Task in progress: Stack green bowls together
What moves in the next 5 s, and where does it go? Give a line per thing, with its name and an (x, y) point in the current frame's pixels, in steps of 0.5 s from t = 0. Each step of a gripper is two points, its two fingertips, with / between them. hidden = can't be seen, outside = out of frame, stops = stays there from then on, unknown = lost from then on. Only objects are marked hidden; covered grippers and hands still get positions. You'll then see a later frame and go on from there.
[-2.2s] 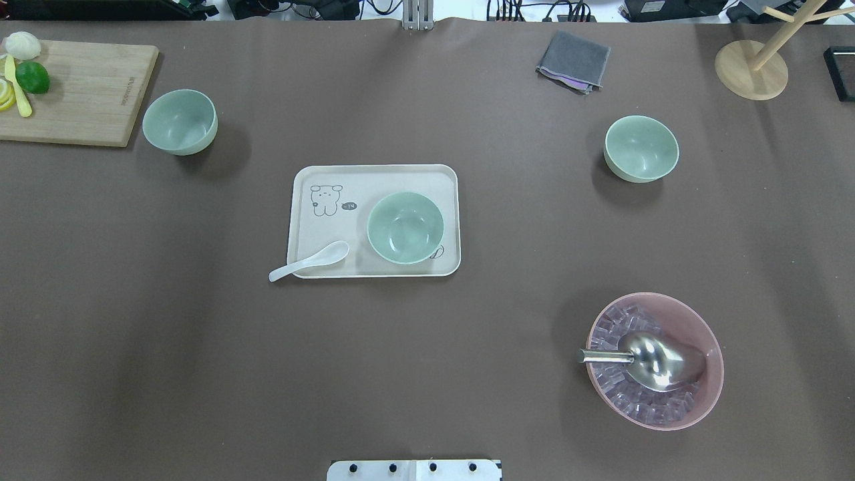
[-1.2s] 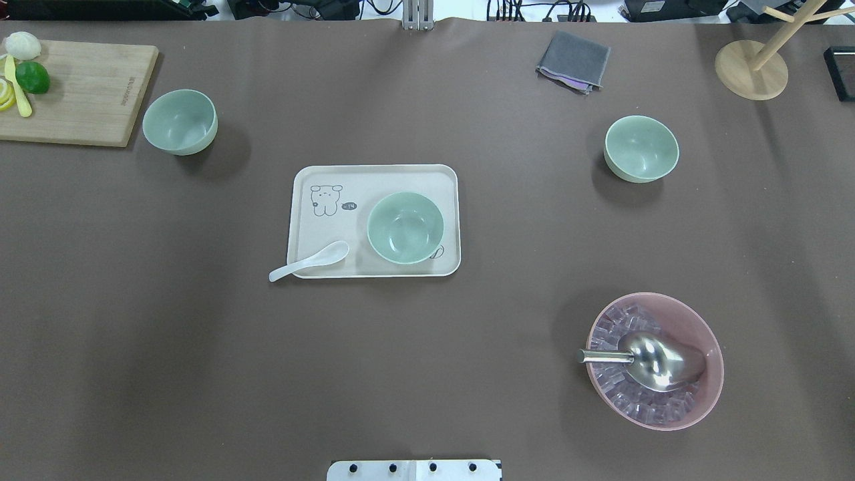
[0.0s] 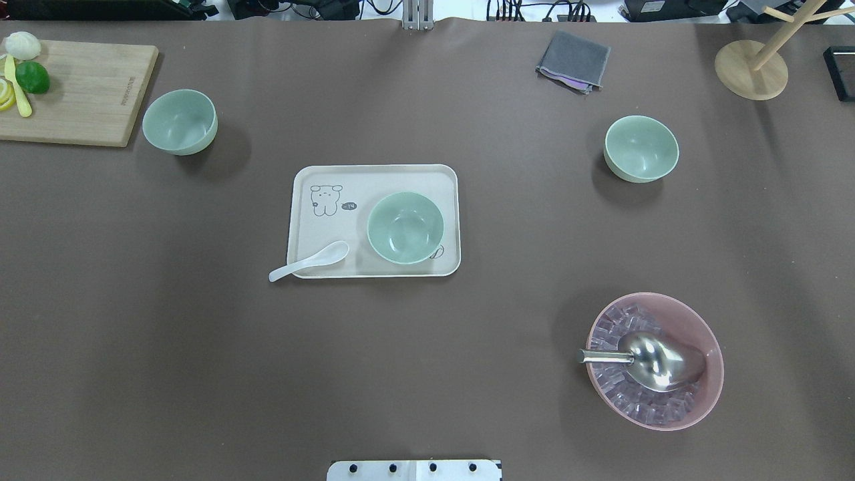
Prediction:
robot's left gripper: outside outside/(31, 101) (77, 110)/(123, 115) (110, 117)/(154, 123) (125, 114)/(155, 118) (136, 115)/(153, 117) stops
robot's right gripper: outside outside (837, 147)/outside (781, 136)/(838, 134) (773, 132)/(829, 130) (775, 131)/(831, 129) stops

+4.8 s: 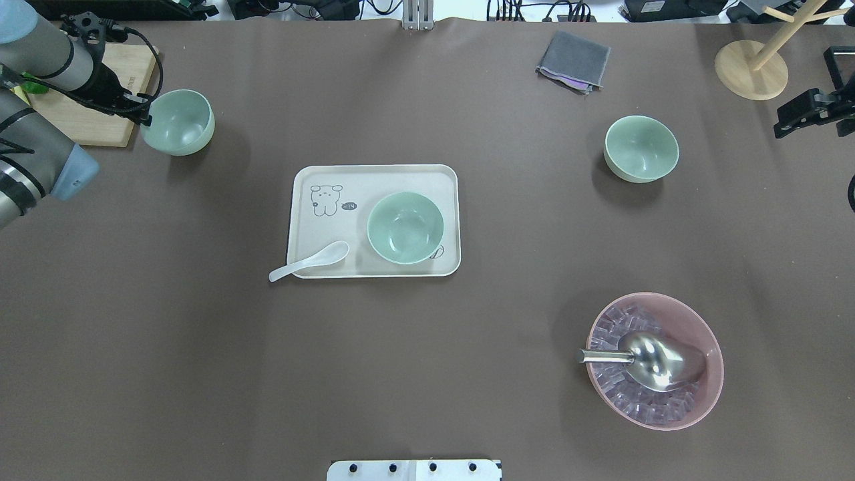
light green bowl: (178, 122) (181, 121) (198, 108) (216, 95) (305, 151) (379, 208) (410, 225) (418, 226) (410, 221) stops
robot's left gripper: (140, 118)/(148, 119) (144, 117)/(148, 118) (153, 110)/(156, 110) (178, 94)/(181, 94) (271, 158)/(273, 158) (337, 211)/(340, 210) (370, 236)/(373, 236) (376, 230)/(379, 229) (368, 223)/(371, 223) stops

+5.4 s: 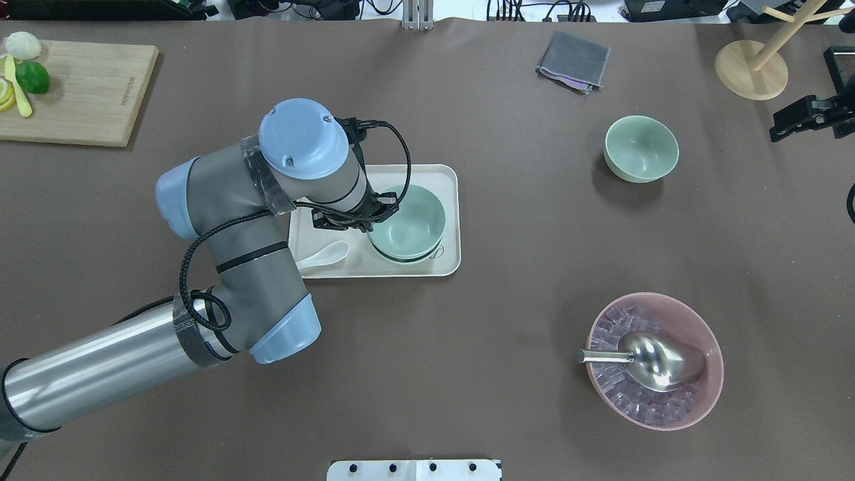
robot's left gripper: (366, 224)/(368, 224) (370, 223)/(373, 222) (370, 223)/(372, 223) (369, 224)/(371, 223) (369, 223)/(374, 223) (357, 222)/(392, 215) (307, 188)/(361, 181) (118, 98)/(174, 108) outside outside outside
robot's right gripper: (774, 136)/(833, 132) (774, 136)/(833, 132) (774, 136)/(833, 132) (774, 135)/(832, 132) (774, 136)/(833, 132) (773, 135)/(832, 132) (759, 132)/(816, 127) (723, 147)/(779, 145) (692, 154)/(744, 156) (671, 146)/(708, 148) (667, 150)/(691, 152)

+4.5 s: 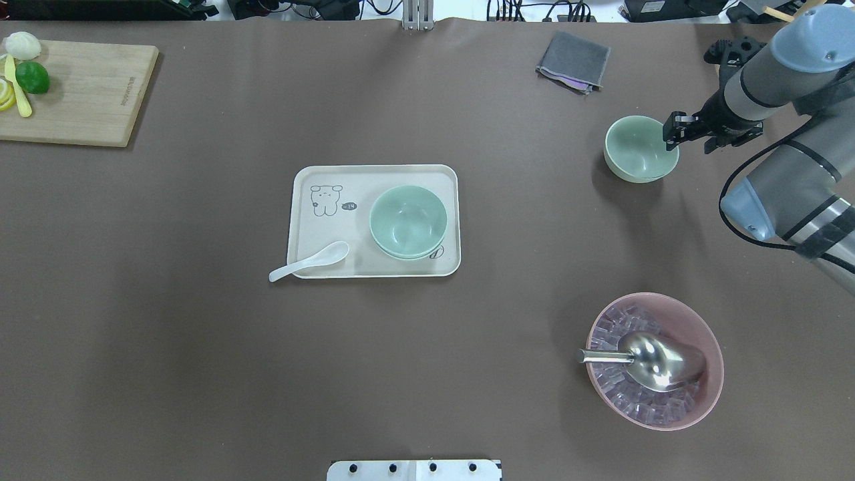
light green bowl: (641, 148) (641, 148) (641, 148) (641, 148) (641, 148) (640, 151) (627, 149) (558, 140) (459, 177) (425, 193) (415, 200)
robot's right gripper: (669, 146)/(706, 148) (667, 151)/(691, 153) (665, 157)/(689, 158) (666, 160)/(687, 161) (668, 160)/(684, 162) (669, 161)/(681, 162) (665, 155)/(668, 155) (598, 134)/(600, 134) (493, 178)/(496, 178) (452, 208)/(454, 208) (443, 207)/(446, 207)

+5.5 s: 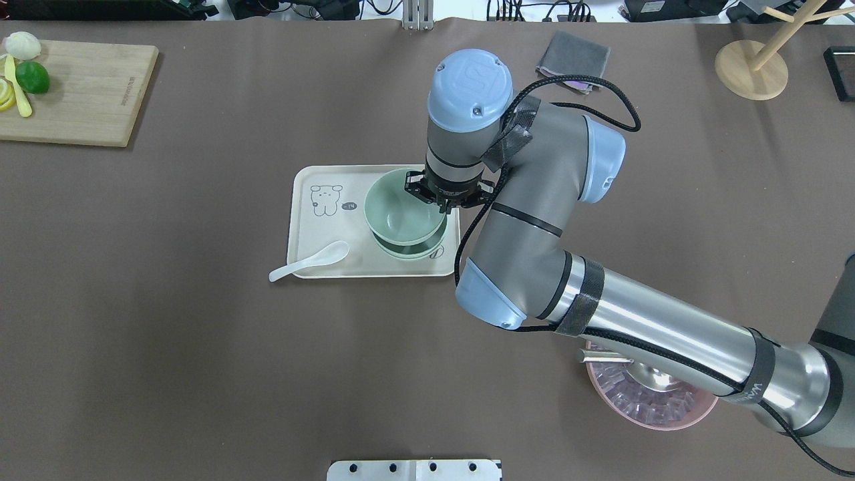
robot's right gripper: (445, 208)/(447, 208) (446, 212)/(449, 212) (449, 218)/(451, 218) (447, 223)/(450, 223) (444, 221)/(446, 221) (445, 222)/(449, 222) (432, 219)/(457, 222) (435, 187)/(487, 196) (529, 139)/(581, 148) (704, 118)/(756, 116) outside

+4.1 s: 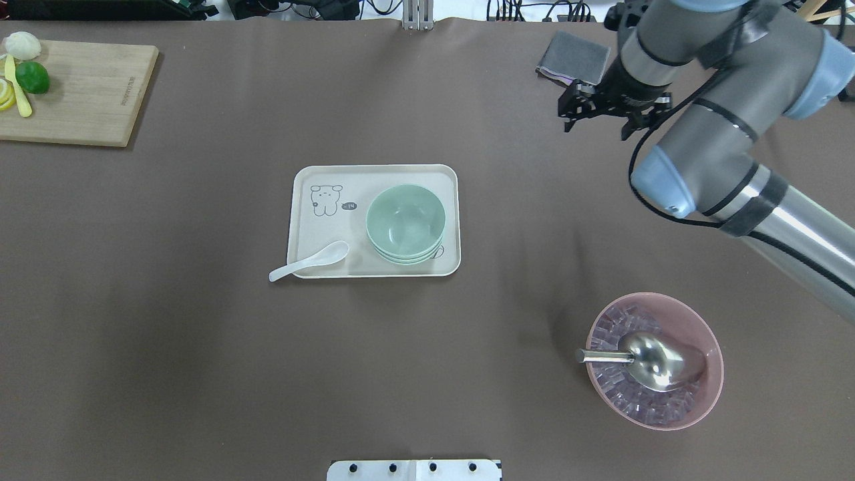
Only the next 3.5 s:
robot's right gripper: (569, 129)/(621, 136) (750, 123)/(803, 120) outside outside outside outside stops

